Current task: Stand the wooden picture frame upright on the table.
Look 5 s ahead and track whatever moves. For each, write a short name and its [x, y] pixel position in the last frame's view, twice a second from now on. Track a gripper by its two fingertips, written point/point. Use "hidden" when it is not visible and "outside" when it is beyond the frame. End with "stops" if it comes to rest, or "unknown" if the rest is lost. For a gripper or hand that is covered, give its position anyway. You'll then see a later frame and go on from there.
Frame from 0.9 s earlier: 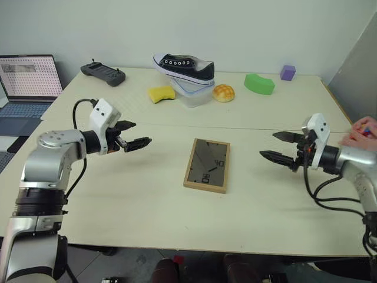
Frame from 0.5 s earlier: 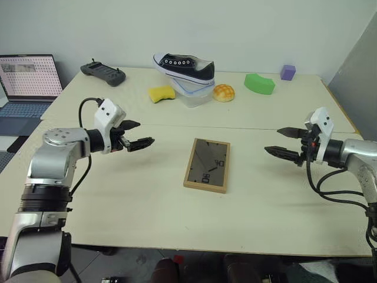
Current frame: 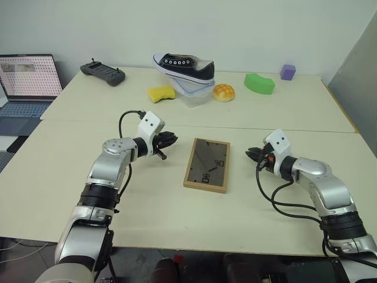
wooden picture frame: [207, 166] [204, 166] [198, 177] [194, 181] [195, 181] [190, 181] [188, 171] [191, 148] [192, 138] [193, 141] [195, 144]
left gripper: [178, 137]/[175, 134] [190, 147]/[188, 146] [179, 163]/[177, 161] [171, 177]/[168, 178] [175, 188]/[170, 192] [188, 192]/[182, 198] [193, 186]/[189, 191] [195, 167]/[191, 173] [196, 160]/[192, 167] [196, 164]/[192, 171] [198, 165]/[195, 172]
right gripper: [245, 153]/[248, 149] [226, 159]/[227, 157] [222, 165]/[224, 164] [228, 172]/[229, 170] [223, 177]/[225, 176] [212, 180]/[213, 178] [206, 168]/[209, 166] [200, 138]/[205, 132] [194, 129]/[202, 116] [197, 150]/[205, 131] [208, 145]/[214, 128]

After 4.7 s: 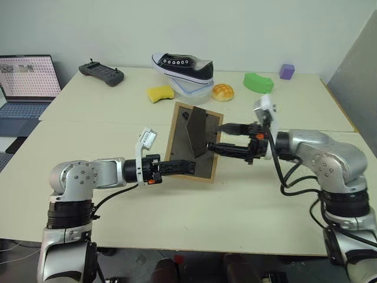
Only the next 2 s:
wooden picture frame: [194, 142] [196, 145] [199, 148] [201, 134] [203, 118]
left gripper: [196, 164]/[193, 171] [199, 165]/[196, 172] [201, 166]/[198, 174] [191, 156]/[183, 159] [178, 145]/[164, 143]
right gripper: [206, 146]/[217, 128] [209, 145]/[213, 127] [211, 143]/[209, 127] [210, 140]/[212, 127] [207, 136]/[215, 126]

